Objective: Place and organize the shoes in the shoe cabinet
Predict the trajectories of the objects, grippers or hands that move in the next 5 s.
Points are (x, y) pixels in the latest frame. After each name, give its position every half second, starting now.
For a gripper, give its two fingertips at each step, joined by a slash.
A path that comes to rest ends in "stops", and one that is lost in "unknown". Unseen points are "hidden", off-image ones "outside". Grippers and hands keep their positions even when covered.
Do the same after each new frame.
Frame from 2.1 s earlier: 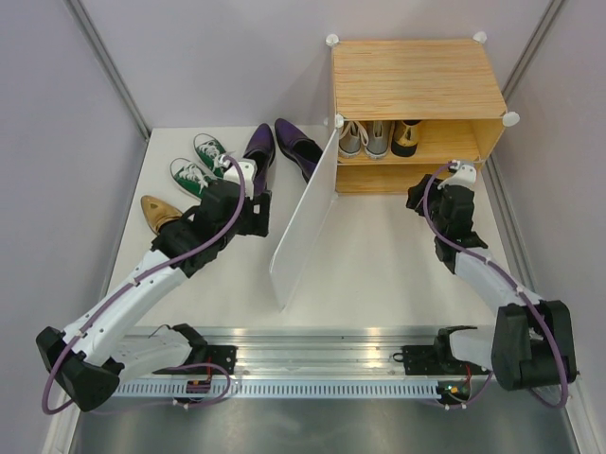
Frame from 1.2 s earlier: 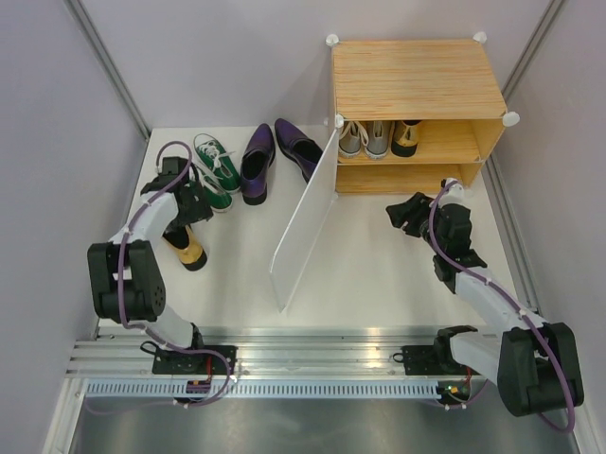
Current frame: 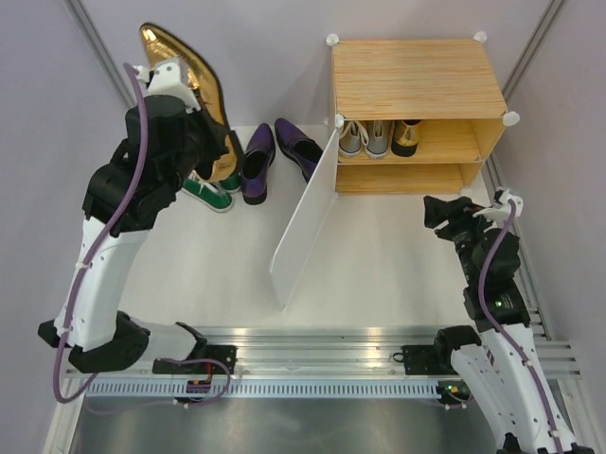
gold loafer: (194, 102) (334, 175) (398, 223) (384, 235) stops
robot's left gripper: (225, 129)/(225, 129) (384, 203)/(384, 203) (410, 254)/(410, 254) (394, 243)/(409, 247) (398, 234)/(418, 240) (305, 160)/(335, 169) (223, 193)/(255, 193) (219, 196)/(250, 196) (220, 195)/(252, 196) stops
robot's right gripper: (426, 197)/(444, 202) (529, 205)/(546, 225) (531, 210)/(548, 231) (498, 210)/(517, 229) (487, 209)/(510, 230) (419, 225)/(444, 241) (375, 255)/(403, 265) (361, 263)/(392, 270) (362, 253)/(392, 263) (367, 258)/(395, 267) (372, 256)/(394, 262)

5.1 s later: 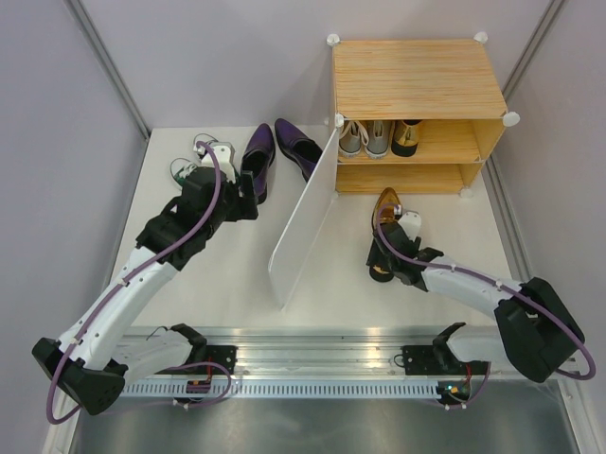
gold loafer: (385, 236) (388, 237) (401, 230) (441, 210) (440, 199) (458, 182) (461, 159) (456, 137) (449, 128) (450, 124) (450, 123)
robot's right gripper: (373, 257)/(396, 262) (382, 258)/(407, 262) (391, 255)/(416, 259) (426, 238)/(452, 247) (418, 225)/(444, 233) (447, 203)/(472, 215) (444, 178)/(468, 187) (446, 150)/(469, 158) (441, 146)/(464, 153) (445, 141)/(468, 149) (446, 138)/(475, 148)

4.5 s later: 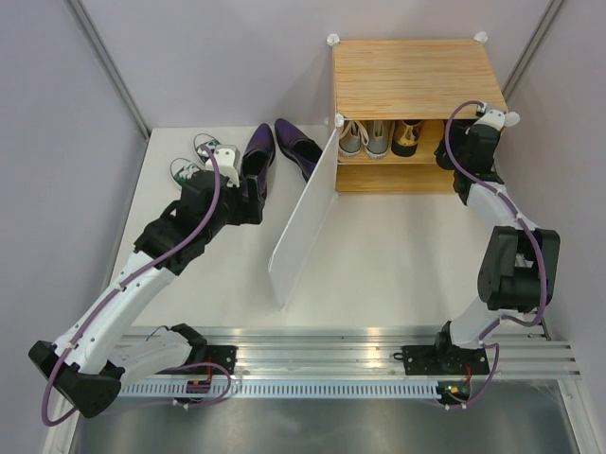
robot's left gripper: (232, 198)/(263, 201) (234, 199)/(264, 202) (236, 199)/(266, 203) (236, 199)/(266, 203) (237, 200)/(267, 203) (237, 200)/(267, 204) (237, 199)/(267, 204) (233, 198)/(263, 201) (213, 194)/(245, 194) (204, 199)/(232, 192) (227, 167)/(250, 160)
robot's right gripper: (445, 141)/(468, 149) (446, 138)/(475, 148) (447, 142)/(477, 152) (457, 136)/(484, 147) (461, 173)/(462, 174) (461, 155)/(462, 156) (460, 155)/(462, 156) (458, 162)/(467, 168) (423, 190)/(434, 195) (407, 202)/(418, 206) (406, 203)/(418, 206)

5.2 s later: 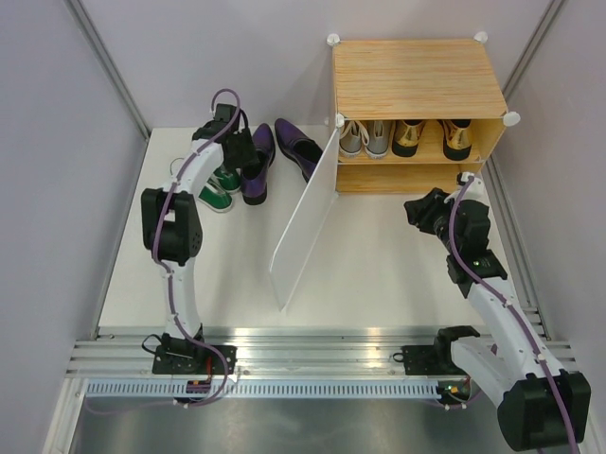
purple loafer: (258, 165) (258, 167) (253, 167) (240, 144) (262, 135) (326, 195) (390, 254) (354, 248) stops
robot's left gripper: (237, 171)/(255, 165) (245, 179)/(246, 179) (240, 195)/(240, 195) (213, 174)/(213, 174) (246, 147)/(246, 147) (350, 219)/(350, 219) (365, 259)/(365, 259) (334, 260)/(334, 260) (340, 258)/(352, 256) (354, 263)/(367, 263) (365, 248)/(380, 251)
robot's right gripper: (406, 203)/(418, 207) (405, 204)/(417, 207) (404, 208)/(417, 211) (413, 211)/(426, 213) (447, 202)/(461, 205) (509, 218)/(524, 229) (493, 222)/(509, 234) (467, 223)/(483, 232) (454, 223)/(470, 232) (448, 225)/(465, 232) (436, 229)/(459, 235)

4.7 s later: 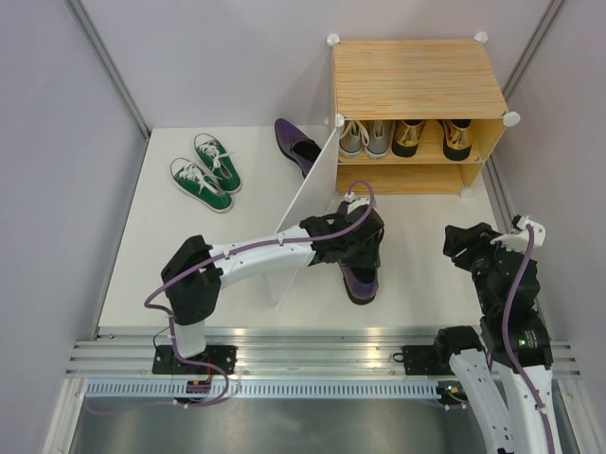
robot's left gripper: (365, 263)/(379, 264) (360, 222)/(379, 228) (230, 172)/(265, 172) (205, 226)/(239, 224) (197, 227)/(231, 223) (199, 227)/(233, 224) (203, 227)/(236, 224) (205, 226)/(238, 225) (207, 227)/(240, 226) stops
robot's right gripper: (448, 226)/(464, 233) (418, 237)/(445, 240) (389, 261)/(412, 262) (377, 261)/(400, 262) (353, 274)/(378, 270) (342, 282)/(373, 276) (338, 272)/(370, 269) (339, 274)/(371, 271) (338, 271)/(370, 269) (340, 270)/(370, 269) (359, 273)/(385, 274)

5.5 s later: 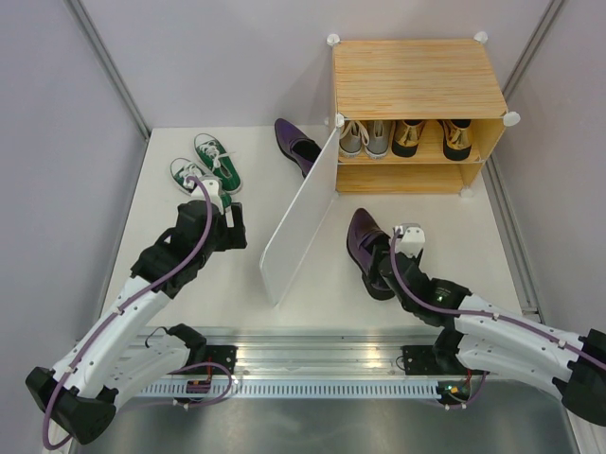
purple loafer: (371, 253) (373, 252) (370, 255) (366, 261) (366, 262) (366, 262) (367, 259) (371, 252) (373, 241) (368, 222) (362, 202)
robot's right gripper: (370, 263)/(394, 263) (372, 259)/(394, 257) (366, 262)/(387, 258) (352, 267)/(384, 262) (351, 274)/(383, 273) (350, 271)/(382, 273) (360, 268)/(372, 269) (364, 265)/(378, 266) (373, 254)/(386, 254) (364, 221)/(378, 221) (360, 202)/(373, 202)

